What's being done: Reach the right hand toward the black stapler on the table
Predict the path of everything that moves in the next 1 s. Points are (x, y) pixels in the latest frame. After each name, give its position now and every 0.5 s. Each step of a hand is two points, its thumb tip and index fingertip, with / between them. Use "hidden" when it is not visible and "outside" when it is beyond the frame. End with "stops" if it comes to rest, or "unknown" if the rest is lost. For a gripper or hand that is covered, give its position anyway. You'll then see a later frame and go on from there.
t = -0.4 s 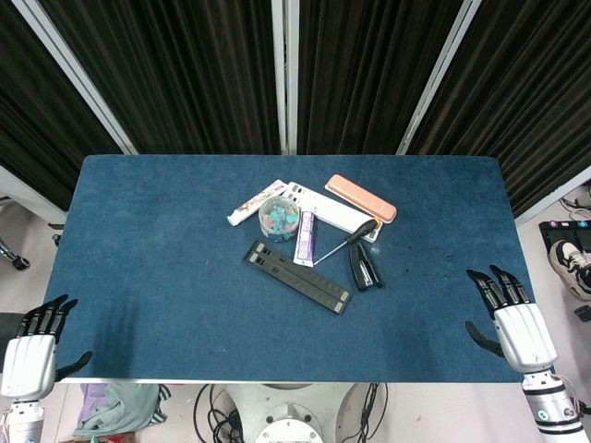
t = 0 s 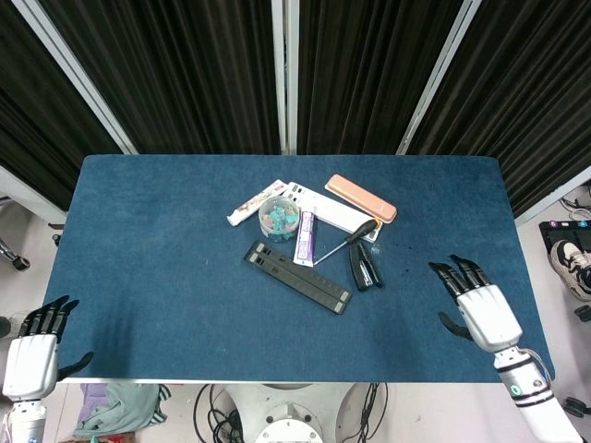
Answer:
right hand: (440, 314)/(430, 264) (380, 276)/(370, 258) (356, 278)/(341, 258)

